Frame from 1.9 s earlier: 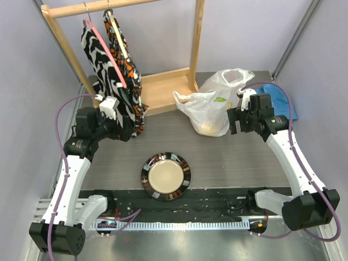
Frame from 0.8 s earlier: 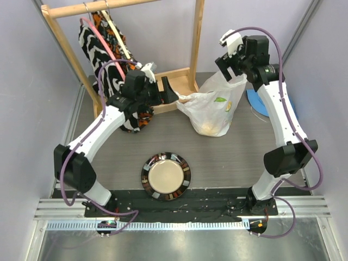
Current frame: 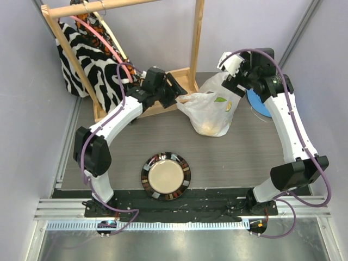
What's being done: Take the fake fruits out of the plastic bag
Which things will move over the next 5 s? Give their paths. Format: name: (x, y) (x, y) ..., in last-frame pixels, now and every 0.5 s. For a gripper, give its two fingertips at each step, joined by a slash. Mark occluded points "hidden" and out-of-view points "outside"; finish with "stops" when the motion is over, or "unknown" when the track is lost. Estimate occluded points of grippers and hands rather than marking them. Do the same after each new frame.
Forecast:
white plastic bag: (213, 103) (213, 103) (213, 103) (213, 103) (219, 96) (230, 89) (226, 102) (226, 104) (224, 104) (221, 108) (218, 108)
round red apple: hidden hidden hidden hidden hidden (225, 90) (227, 99) (229, 103) hidden hidden hidden
yellow pear: (207, 128) (207, 128) (207, 128) (207, 128) (206, 122) (202, 110) (198, 108) stops
zebra-print cloth on pink hanger: (91, 65) (100, 67) (105, 74) stops
orange-black patterned cloth on cream hanger: (110, 55) (113, 61) (121, 69) stops
robot's left gripper: (175, 101)/(185, 92) (177, 103)/(186, 94) (179, 101)/(187, 91) (180, 98)/(188, 88) (189, 82)/(189, 82) (199, 51)/(199, 51) (184, 111)/(184, 111) (186, 104)/(186, 105) (186, 108)/(186, 108) (182, 110)/(182, 110) (182, 108)/(182, 108)
robot's right gripper: (235, 86)/(247, 66) (235, 91)/(244, 71) (245, 93)/(258, 71) (240, 103)/(248, 81) (235, 73)/(236, 73) (280, 43)/(280, 43) (259, 108)/(278, 104) (217, 94)/(226, 86) (211, 117)/(214, 114) (212, 121)/(217, 118) (204, 113)/(213, 108)

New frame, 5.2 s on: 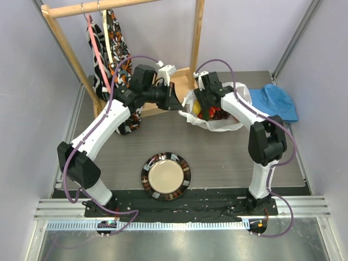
white plastic bag: (217, 107) (219, 104) (220, 101) (220, 96) stops
round plate with dark patterned rim: (166, 176) (166, 176) (166, 176) (166, 176) (166, 176) (166, 176) (166, 176) (166, 176) (167, 174) (171, 166) (176, 153)
bunch of small red fruits with leaf: (208, 111) (211, 107) (215, 108) (183, 139) (164, 160) (160, 171) (160, 174) (160, 173) (161, 171) (164, 165) (171, 149)
bunch of dark grapes: (221, 113) (223, 112) (226, 108) (226, 107) (226, 107) (226, 107) (226, 107) (226, 107) (226, 106) (225, 105) (227, 103)
robot's left gripper: (182, 107)/(183, 108) (184, 104)/(185, 104) (181, 88)/(189, 89) (142, 80)/(160, 83) (115, 76)/(135, 78) (111, 82)/(131, 84) (114, 86)/(133, 88) (114, 88)/(132, 89) (113, 90)/(130, 90) (113, 89)/(129, 88) (125, 87)/(138, 86)
robot's right gripper: (203, 106)/(211, 102) (209, 96)/(210, 96) (214, 97)/(215, 96) (179, 130)/(179, 128) (160, 155)/(160, 154) (150, 178)/(149, 170) (147, 169)/(149, 150) (183, 156)/(192, 150) (185, 162)/(192, 161) (187, 158)/(187, 158) (191, 145)/(198, 144)

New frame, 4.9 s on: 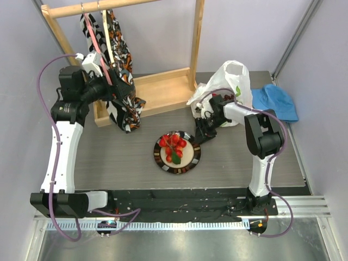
white plastic bag: (223, 96) (223, 96) (222, 96) (220, 98) (212, 106) (209, 109) (203, 116) (202, 113) (198, 109) (203, 108) (206, 105)
round plate with dark patterned rim: (177, 152) (173, 155) (171, 156) stops
bunch of small red fruits with leaf: (172, 148) (169, 152) (166, 155) stops
round red apple: (215, 100) (214, 101) (213, 101) (213, 102) (201, 110) (198, 114) (195, 119) (196, 117) (192, 115) (202, 112) (202, 113)
yellow pear: hidden hidden (207, 110) (207, 111) hidden hidden (195, 128) (195, 127) hidden hidden hidden
bunch of dark grapes: (227, 102) (227, 103) hidden (223, 109) (215, 112) (213, 116) hidden hidden hidden hidden hidden
robot's left gripper: (117, 88)/(133, 87) (155, 86)/(165, 90) (179, 89)/(192, 93) (191, 88)/(191, 88) (179, 108)/(180, 108) (177, 121)/(177, 121) (168, 136)/(168, 136) (167, 136)/(167, 137) (168, 136)/(168, 136) (172, 124)/(172, 124) (181, 94)/(181, 94)
robot's right gripper: (194, 144)/(199, 144) (196, 148)/(201, 139) (210, 125)/(219, 118) (216, 102)/(225, 98) (221, 120)/(228, 117) (206, 113)/(212, 112) (201, 129)/(207, 127) (190, 123)/(204, 120) (186, 115)/(199, 112) (197, 113)/(207, 109) (201, 114)/(210, 106)

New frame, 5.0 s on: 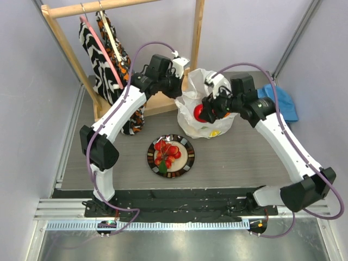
white plastic bag: (207, 104) (207, 103) (206, 101) (206, 102) (206, 103) (206, 103) (203, 109) (200, 114) stops
round red apple: (202, 113) (184, 142) (177, 140) stops
robot's left gripper: (181, 94)/(181, 94) (176, 95)/(176, 95) (174, 93)/(174, 93) (174, 93)/(174, 93) (175, 93)/(175, 93) (176, 96)/(176, 96) (172, 112)/(172, 112) (165, 130)/(165, 130) (166, 130)/(166, 130) (168, 125)/(168, 125) (171, 122)/(171, 122)
robot's right gripper: (200, 116)/(208, 107) (183, 144)/(188, 134) (175, 142)/(181, 133) (171, 144)/(176, 136) (175, 143)/(181, 129) (189, 120)/(194, 112) (197, 127)/(199, 124) (202, 121)/(204, 118) (196, 119)/(197, 118) (188, 127)/(196, 118) (187, 131)/(194, 124)

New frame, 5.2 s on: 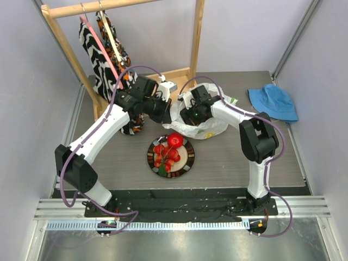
white plastic bag: (201, 112) (212, 106) (216, 103) (217, 101) (216, 101) (215, 102) (213, 105) (214, 111) (217, 112) stops
yellow pear: hidden (213, 94) (198, 117) (187, 154) (183, 150) stops
orange fruit: hidden (231, 109) (233, 109) (232, 109) (232, 109) (232, 109) hidden hidden hidden (229, 117) (229, 117)
bunch of dark grapes: hidden hidden hidden (216, 105) (216, 105) (216, 105) hidden (215, 108) (215, 115) stops
robot's left gripper: (171, 122)/(171, 122) (181, 104)/(181, 104) (185, 91)/(185, 91) (181, 94)/(181, 94) (179, 96)/(179, 97) (180, 97)/(180, 97) (183, 103)/(183, 103) (181, 120)/(182, 120) (185, 129)/(185, 129) stops
robot's right gripper: (188, 127)/(196, 121) (213, 103)/(223, 97) (195, 140)/(199, 127) (193, 159)/(192, 147) (187, 154)/(186, 141) (191, 147)/(193, 127) (205, 108)/(211, 102) (209, 145)/(216, 137) (211, 118)/(218, 110) (215, 120)/(219, 117) (221, 116)/(231, 109)

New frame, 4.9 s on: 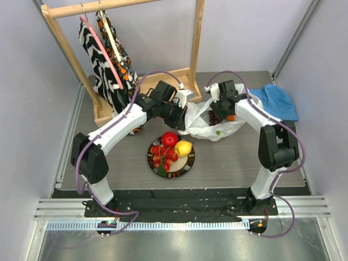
white plastic bag: (219, 114) (219, 110) (223, 106) (222, 105) (222, 103) (221, 103) stops
orange fruit: (229, 117) hidden hidden (218, 113) (195, 144) (183, 162) (179, 159) (180, 162) stops
bunch of dark grapes: (215, 118) (214, 113) (215, 106) (213, 104) (214, 103) (214, 103) (214, 103) (214, 103) (214, 103) (214, 103) (214, 107)
robot's left gripper: (185, 129)/(185, 129) (186, 130)/(186, 130) (190, 125)/(190, 125) (198, 117)/(198, 117) (194, 114)/(194, 114) (189, 114)/(189, 115) (188, 115)/(188, 115) (188, 116)/(188, 116) (188, 117)/(188, 117) (187, 120)/(187, 120) (183, 127)/(183, 127)
robot's right gripper: (220, 118)/(227, 113) (223, 113)/(235, 104) (227, 108)/(236, 102) (216, 115)/(225, 110) (196, 149)/(198, 138) (187, 169)/(184, 157) (183, 167)/(178, 156) (184, 170)/(179, 160) (186, 168)/(180, 152) (200, 145)/(201, 127) (209, 105)/(212, 99)

